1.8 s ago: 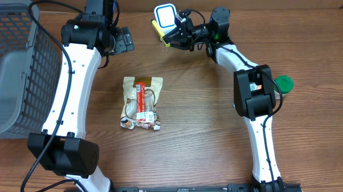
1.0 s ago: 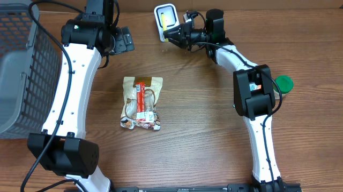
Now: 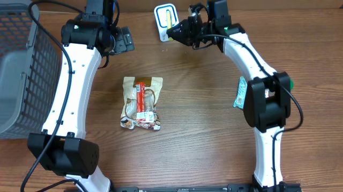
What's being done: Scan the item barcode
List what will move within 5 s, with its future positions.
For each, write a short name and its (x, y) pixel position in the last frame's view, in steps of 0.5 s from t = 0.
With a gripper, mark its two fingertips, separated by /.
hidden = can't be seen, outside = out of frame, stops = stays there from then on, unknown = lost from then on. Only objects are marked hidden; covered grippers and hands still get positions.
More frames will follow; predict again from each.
yellow highlighter pen: (169, 25) (179, 44) (188, 63) hidden (189, 83) (190, 84) (193, 85) (190, 78) (175, 74) (154, 48) (156, 41)
robot's right gripper: (169, 34)/(171, 36) (181, 64)/(185, 64) (191, 74)/(195, 73) (188, 78)/(192, 76) (189, 90)/(192, 88) (187, 94)/(196, 89) (193, 92)/(198, 91) (191, 87)/(195, 87) (182, 89)/(185, 89) (154, 54)/(155, 54) (152, 43)/(153, 44)

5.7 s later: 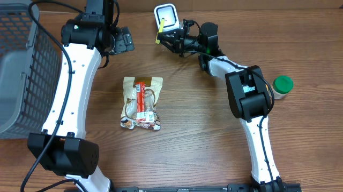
yellow highlighter pen: (160, 31) (162, 27) (164, 27) (165, 31) (167, 26) (170, 11) (173, 13) (176, 6) (176, 1) (173, 6) (171, 10)
robot's right gripper: (160, 35)/(160, 38) (162, 32)/(162, 34) (164, 29)/(164, 31) (167, 39)/(167, 41) (168, 30)/(167, 32) (167, 12)/(166, 15) (170, 15)/(169, 18) (175, 9)/(174, 12) outside (175, 4)/(173, 7) (169, 15)/(168, 18)

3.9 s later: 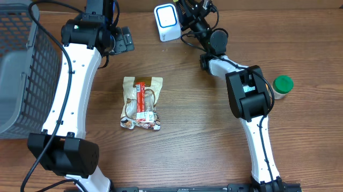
yellow highlighter pen: (176, 1) (174, 5) (171, 9) (174, 10) (173, 14) (170, 27) (176, 30) (225, 12) (284, 29) (266, 40) (247, 50)
robot's right gripper: outside (177, 2)/(175, 4) (169, 14)/(168, 17) (173, 13)/(171, 17) (175, 14)/(174, 17) (168, 45)/(168, 47) (180, 39)/(180, 40) (226, 21)/(226, 22) (281, 44)/(279, 45) (270, 70)/(268, 72) (251, 60)/(250, 63)

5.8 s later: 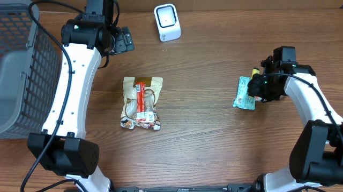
yellow highlighter pen: (255, 82) (260, 92) (260, 92) (260, 92) (260, 92) (260, 92) (260, 92) (260, 92) (260, 92) (260, 92) hidden
red stick sachet: (140, 101) (140, 101) (140, 101) (140, 101) (140, 101) (140, 101) (140, 102) (144, 96) (160, 82) (180, 53) (187, 14)
robot's right gripper: (250, 91)/(254, 93) (245, 92)/(260, 96) (200, 82)/(218, 86) (154, 94)/(163, 93) (134, 112)/(147, 107) (135, 112)/(146, 108) (141, 111)/(141, 111) (148, 104)/(148, 104) (164, 94)/(164, 94) (185, 66)/(185, 66) (190, 23)/(190, 23)

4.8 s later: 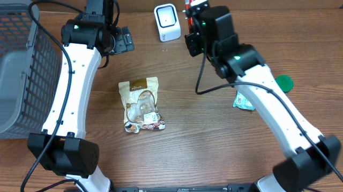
red stick sachet: (190, 19) (183, 11) (182, 21) (179, 28) (171, 35) (204, 20) (234, 86) (222, 97) (223, 96) stops
robot's right gripper: (192, 29)/(192, 29) (191, 16)/(191, 16) (188, 28)/(188, 28) (187, 30)/(187, 30) (178, 38)/(178, 38) (214, 48)/(214, 48) (237, 86)/(238, 86) (228, 90)/(240, 89) (175, 87)/(187, 88) (146, 100)/(165, 96) (147, 101)/(170, 96)

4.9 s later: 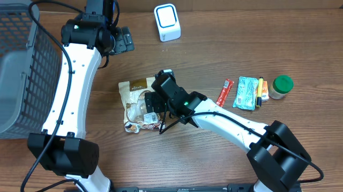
beige snack pouch with clear window: (141, 105) (141, 105) (141, 105) (141, 105) (141, 105) (142, 105) (149, 106) (161, 111) (166, 114) (167, 114) (171, 112)
robot's left gripper: (98, 53)/(127, 44) (98, 53)/(126, 44) (98, 53)/(127, 44) (115, 58)/(124, 55) (115, 92)/(116, 92) (120, 99)/(120, 99) (131, 98)/(135, 96) (151, 100)/(157, 99) (149, 93)/(159, 92) (143, 127)/(157, 125) (145, 120)/(157, 118)
robot's right gripper: (147, 100)/(169, 96) (147, 101)/(171, 97) (147, 102)/(171, 97) (151, 102)/(173, 97) (156, 100)/(171, 97) (165, 95)/(181, 94) (165, 95)/(182, 94) (164, 97)/(184, 95) (168, 103)/(190, 102) (170, 100)/(194, 99) (170, 100)/(194, 99)

